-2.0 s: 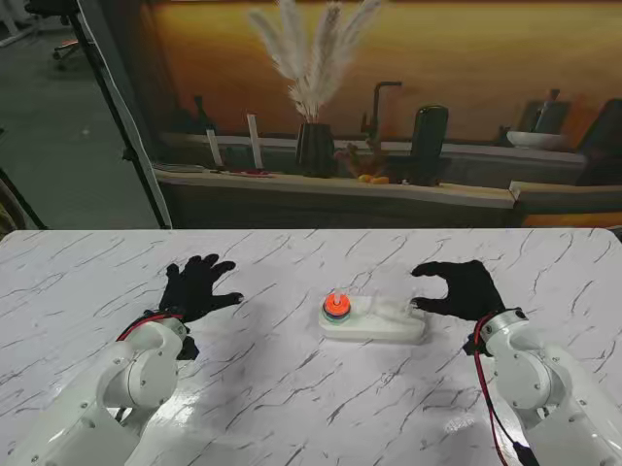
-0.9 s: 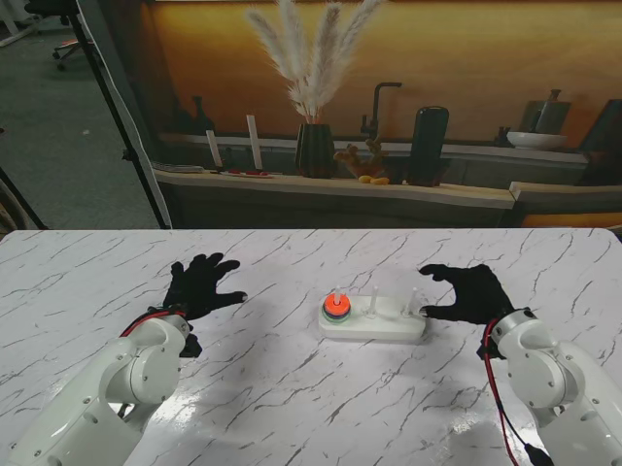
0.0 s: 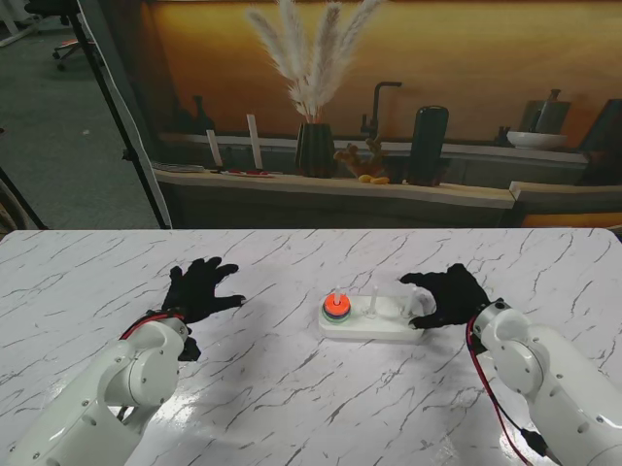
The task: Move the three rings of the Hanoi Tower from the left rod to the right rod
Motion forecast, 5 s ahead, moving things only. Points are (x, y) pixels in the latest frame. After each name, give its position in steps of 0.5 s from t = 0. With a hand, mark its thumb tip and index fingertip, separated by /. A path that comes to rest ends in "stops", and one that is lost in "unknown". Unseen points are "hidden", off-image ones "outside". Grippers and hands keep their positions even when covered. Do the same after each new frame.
white three-rod Hanoi base: (372, 318) (372, 318) (372, 318) (372, 319) (371, 319) (370, 320) (361, 320) (336, 324) (319, 325) (326, 329) (326, 329)
orange ring: (336, 305) (336, 305) (336, 305) (336, 307) (336, 308) (335, 308) (325, 310) (299, 317) (283, 315) (289, 315) (289, 315)
dark blue ring: (336, 309) (336, 309) (336, 309) (336, 310) (336, 311) (335, 311) (325, 313) (299, 319) (283, 318) (289, 318) (289, 318)
mint green ring: (336, 312) (336, 312) (336, 312) (336, 313) (335, 314) (334, 314) (324, 316) (299, 322) (283, 321) (289, 321) (289, 321)
right black-gloved robot hand: (410, 324)/(401, 280) (407, 329)/(395, 284) (404, 332)/(389, 285) (403, 337)/(385, 291) (403, 339)/(386, 294) (403, 341)/(382, 294) (395, 340)/(372, 293) (371, 344)/(350, 298) (353, 344)/(337, 298) (360, 347)/(338, 298) (370, 329)/(351, 273)

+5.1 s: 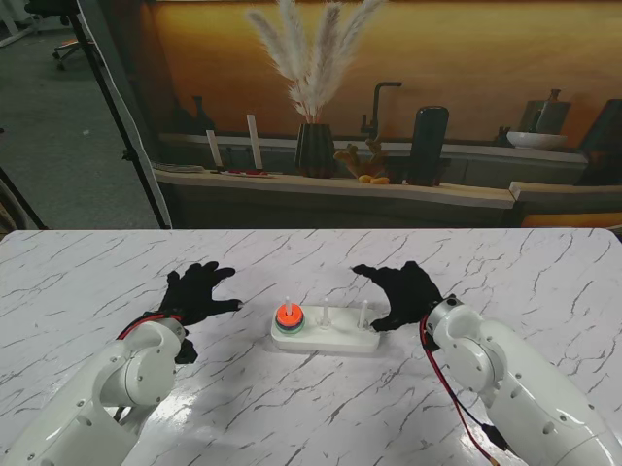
left black-gloved robot hand: (241, 305)/(233, 272) (263, 313)/(258, 275) (278, 322)/(277, 282) (282, 328)/(284, 287) (283, 331)/(287, 289) (284, 333)/(289, 294) (284, 329)/(289, 295) (286, 331)/(291, 296) (288, 331)/(293, 297) (288, 328)/(293, 296) (287, 323)/(292, 293)
right black-gloved robot hand: (372, 326)/(354, 269) (398, 306)/(393, 250) (411, 301)/(411, 247) (413, 301)/(415, 249) (412, 302)/(415, 252) (413, 303)/(417, 254) (414, 305)/(417, 255) (415, 305)/(418, 257) (416, 305)/(419, 259) stops

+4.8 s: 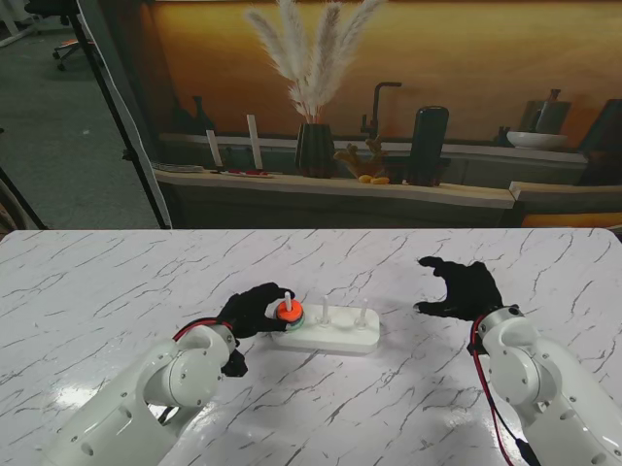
orange ring: (290, 311) (288, 302) (287, 291) (291, 283) (314, 283) (337, 284) (355, 290) (363, 297) stops
left black-gloved robot hand: (288, 325)/(293, 295) (286, 319)/(291, 288) (285, 308)/(290, 276) (289, 299)/(295, 268) (310, 300)/(319, 268) (333, 299)/(343, 269) (350, 305)/(361, 275) (357, 311)/(369, 282) stops
right black-gloved robot hand: (415, 308)/(420, 261) (415, 309)/(420, 263) (414, 310)/(418, 265) (413, 311)/(417, 266) (419, 311)/(424, 268) (426, 315)/(431, 272) (431, 318)/(437, 276) (434, 318)/(439, 276) stops

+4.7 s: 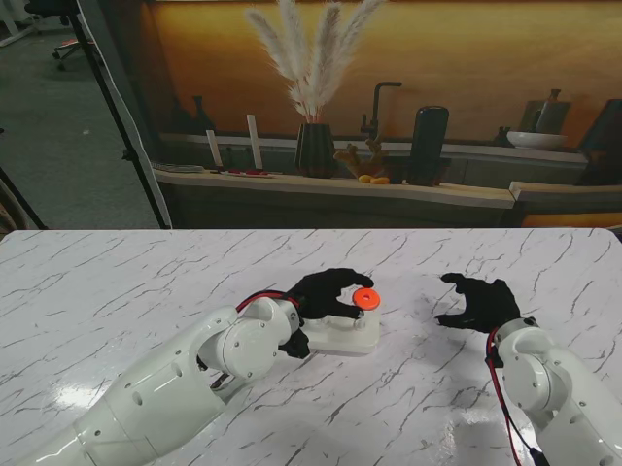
orange ring: (366, 299) (365, 300) (364, 302) (363, 308) (362, 323) stops
left black-gloved robot hand: (361, 314)/(372, 284) (360, 315)/(371, 286) (359, 317)/(370, 288) (357, 320)/(368, 290) (354, 327)/(368, 286) (347, 317)/(359, 272) (310, 304)/(319, 258) (293, 319)/(299, 274) (286, 330)/(292, 288) (287, 334)/(292, 293) (286, 332)/(291, 294)

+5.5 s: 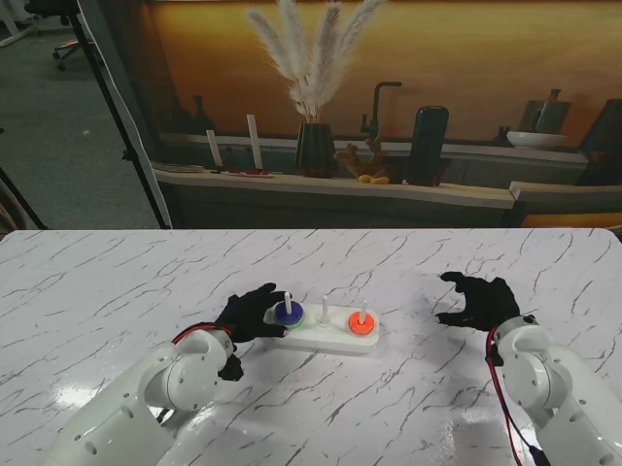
dark blue ring: (289, 314) (289, 314) (289, 313) (289, 312) (288, 306) (287, 294) (290, 283) (299, 280) (309, 287) (319, 294) (325, 299)
left black-gloved robot hand: (285, 331)/(290, 295) (287, 332)/(291, 295) (287, 331)/(292, 295) (285, 327)/(290, 294) (284, 322)/(289, 290) (283, 310)/(288, 278) (286, 299)/(291, 266) (294, 297)/(301, 263) (304, 304)/(311, 270) (313, 310)/(321, 278) (319, 315)/(328, 283)

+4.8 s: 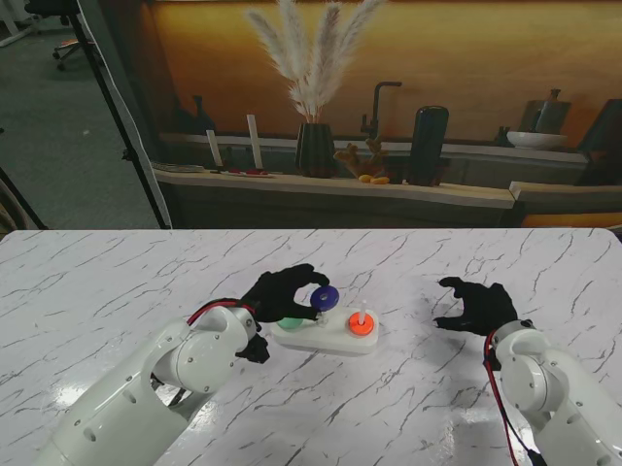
dark blue ring: (325, 298) (325, 300) (325, 302) (325, 304) (325, 311) (325, 317) stops
left black-gloved robot hand: (319, 315)/(328, 282) (319, 316)/(328, 284) (320, 317)/(329, 285) (320, 318)/(329, 286) (316, 321)/(325, 282) (312, 323)/(322, 279) (307, 320)/(316, 274) (290, 308)/(295, 262) (280, 304)/(282, 257) stops
right black-gloved robot hand: (435, 321)/(440, 282) (436, 321)/(441, 282) (436, 321)/(441, 282) (436, 321)/(441, 282) (434, 317)/(439, 278) (432, 314)/(437, 274) (428, 312)/(433, 271) (404, 310)/(406, 267) (385, 320)/(380, 276) (375, 337)/(362, 291) (370, 347)/(353, 304)

